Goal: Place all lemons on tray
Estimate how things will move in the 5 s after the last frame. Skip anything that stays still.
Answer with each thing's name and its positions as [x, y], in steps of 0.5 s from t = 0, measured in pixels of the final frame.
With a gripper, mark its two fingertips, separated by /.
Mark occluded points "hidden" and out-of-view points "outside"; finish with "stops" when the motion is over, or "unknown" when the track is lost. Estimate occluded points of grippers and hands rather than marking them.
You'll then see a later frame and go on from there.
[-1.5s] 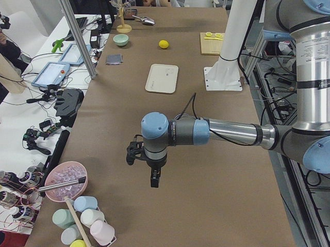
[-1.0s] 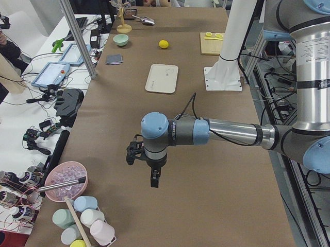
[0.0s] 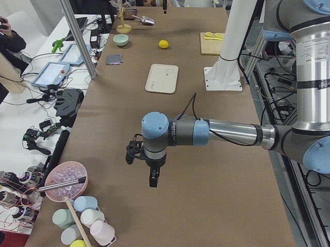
yellow lemon: [163, 44] [163, 44] [163, 44] [163, 44] [163, 44] [163, 44] [162, 44] [158, 45] [154, 46] [156, 53] [158, 60]
left gripper: [153, 187]/[154, 184] [153, 187]/[154, 185] [153, 187]/[154, 185] [153, 188]/[154, 185] [149, 175]/[150, 172] [149, 154]/[150, 152] [148, 133]/[149, 131] [151, 136]/[152, 131] [153, 139]/[154, 131] [153, 136]/[154, 129] [153, 134]/[154, 127]
right gripper: [165, 13]/[165, 12] [165, 23]/[164, 22] [164, 34]/[164, 32] [164, 44]/[163, 42] [165, 46]/[164, 43] [166, 47]/[163, 43] [166, 48]/[162, 44] [163, 49]/[159, 45] [159, 50]/[156, 46] [161, 57]/[158, 53] [163, 64]/[160, 60]

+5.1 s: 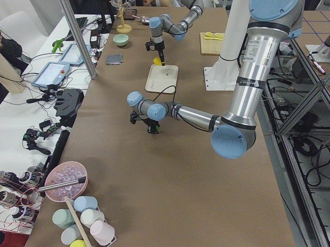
yellow lemon: [158, 61] [159, 64] [160, 66] hidden hidden hidden hidden [161, 67] stops
green lime: [154, 128] [154, 110] [154, 91] [156, 86] [159, 84] [162, 82] stops
left gripper: [153, 133]/[154, 127] [153, 115]/[154, 109] [153, 96]/[155, 91] [156, 91]/[157, 86] [159, 88]/[160, 83] [160, 87]/[161, 81] [144, 96]/[147, 89] [131, 110]/[136, 102] [136, 153]/[139, 148] [141, 185]/[142, 183] [145, 185]/[146, 182]
right gripper: [163, 65]/[160, 61] [163, 66]/[160, 62] [163, 67]/[160, 64] [162, 56]/[160, 52] [161, 42]/[159, 38] [160, 28]/[158, 24] [161, 19]/[159, 16] [161, 11]/[161, 9] [164, 8]/[164, 7] [166, 6]/[166, 5] [166, 6]/[166, 5]

